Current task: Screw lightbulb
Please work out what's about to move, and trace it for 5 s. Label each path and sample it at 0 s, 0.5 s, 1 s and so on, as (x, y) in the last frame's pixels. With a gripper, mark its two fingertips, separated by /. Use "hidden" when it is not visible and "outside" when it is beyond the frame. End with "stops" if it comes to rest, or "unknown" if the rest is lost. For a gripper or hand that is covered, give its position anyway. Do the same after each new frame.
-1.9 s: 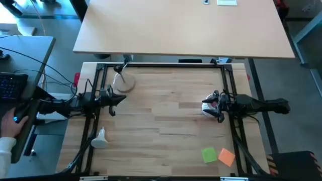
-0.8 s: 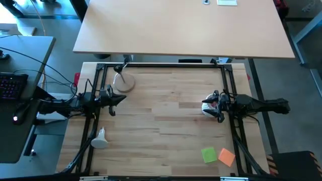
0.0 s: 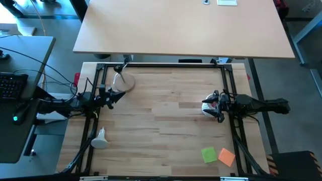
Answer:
white lightbulb: (100, 139) (100, 139) (100, 139) (100, 139) (100, 139) (100, 139) (100, 140) (103, 143) (113, 145) (156, 124) (173, 109)
robot's left gripper: (126, 93)/(126, 93) (131, 109)/(131, 110) (121, 116)/(122, 119) (102, 119)/(106, 122) (96, 126)/(101, 129) (100, 131)/(110, 134) (98, 134)/(107, 139) (101, 140)/(108, 143) (116, 141)/(120, 143) (161, 116)/(163, 118) (176, 101)/(177, 104)

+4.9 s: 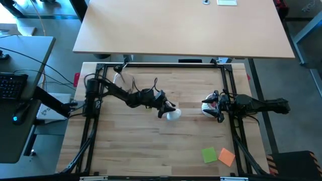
white lightbulb: (173, 113) (173, 96) (175, 97) (176, 98) (177, 99) (177, 96) (176, 94) (175, 93) (176, 94) (177, 98) (177, 102)
robot's left gripper: (176, 105)/(176, 108) (175, 92)/(175, 97) (176, 99)/(175, 103) (176, 105)/(175, 111) (174, 101)/(174, 109) (164, 97)/(167, 103) (156, 101)/(158, 107) (144, 101)/(146, 105) (137, 102)/(140, 104) (137, 102)/(140, 105) (132, 103)/(137, 108)

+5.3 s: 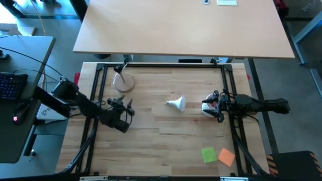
white lightbulb: (177, 104) (177, 104) (177, 103) (177, 100) (177, 96) (175, 93) (175, 93) (176, 94) (177, 97) (178, 101) (178, 102)
lamp base with black socket: (123, 80) (123, 80) (123, 80) (123, 80) (123, 80) (128, 81) (139, 89) (149, 99) (152, 103) stops
robot's left gripper: (125, 95)/(132, 98) (116, 84)/(124, 86) (123, 87)/(128, 88) (118, 80)/(126, 81) (121, 74)/(129, 77) (127, 73)/(131, 75) (139, 81)/(140, 82) (151, 93)/(152, 94) (155, 96)/(156, 98) (144, 93)/(148, 99) (150, 118)/(150, 125)

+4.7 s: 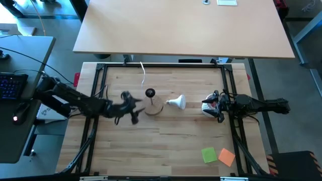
white lightbulb: (178, 102) (178, 103) (177, 100) (177, 98) (176, 95) (176, 93) (176, 94) (177, 97) (177, 100) stops
white mesh pen cup: (212, 105) (212, 105) (212, 105) (212, 105) (212, 105) (212, 105) (211, 103) (206, 91) (205, 81) stops
robot's left gripper: (143, 101)/(146, 109) (161, 119)/(161, 125) (176, 107)/(177, 113) (174, 107)/(175, 113) (174, 111)/(175, 116) stops
robot's right gripper: (203, 110)/(202, 102) (203, 110)/(202, 102) (207, 113)/(203, 107) (201, 123)/(197, 113) (186, 122)/(186, 112) (211, 112)/(216, 105) (211, 112)/(214, 106) (207, 102)/(207, 102) (203, 86)/(203, 86) (203, 86)/(205, 84) (202, 83)/(206, 78)

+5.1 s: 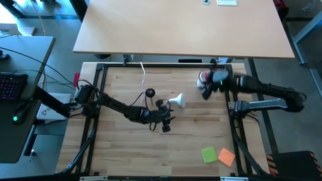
white lightbulb: (178, 101) (177, 98) (177, 96) (176, 95) (176, 95) (177, 94) (179, 94) (181, 95) (183, 96) (183, 99) (184, 100)
robot's left gripper: (174, 110)/(176, 116) (172, 99)/(174, 107) (170, 92)/(173, 100) (173, 89)/(176, 98) (173, 102)/(178, 110) (175, 95)/(179, 102) (171, 93)/(175, 99) (176, 97)/(178, 100) (180, 97)/(180, 97) (182, 91)/(183, 93) (184, 93)/(185, 95)
robot's right gripper: (199, 88)/(202, 84) (193, 112)/(195, 108) (191, 113)/(194, 109) (191, 113)/(194, 109) (191, 111)/(194, 107) (191, 111)/(194, 106) (191, 111)/(194, 106) (191, 113)/(194, 108) (194, 117)/(196, 112) (198, 114)/(203, 110) (191, 109)/(195, 105)

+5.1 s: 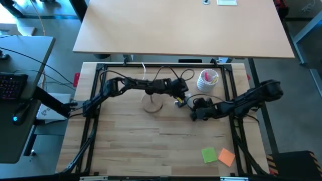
white lightbulb: (185, 101) (187, 103) (187, 105) (184, 108) (182, 110) (183, 109) (181, 107) (179, 106) (169, 108) (150, 90) (144, 81)
robot's left gripper: (185, 95)/(186, 97) (184, 100)/(185, 102) (181, 97)/(182, 99) (176, 101)/(176, 104) (173, 103)/(174, 106) (176, 108)/(176, 114) (179, 113)/(179, 120) (174, 113)/(173, 120) (162, 111)/(164, 119) (139, 96)/(143, 105) (137, 93)/(141, 101)
robot's right gripper: (190, 108)/(195, 104) (188, 108)/(193, 104) (188, 109)/(192, 104) (188, 113)/(191, 107) (188, 118)/(192, 114) (181, 118)/(186, 114) (177, 115)/(181, 111) (179, 113)/(181, 111) (169, 116)/(171, 112) (152, 94)/(153, 90) (143, 88)/(143, 84)

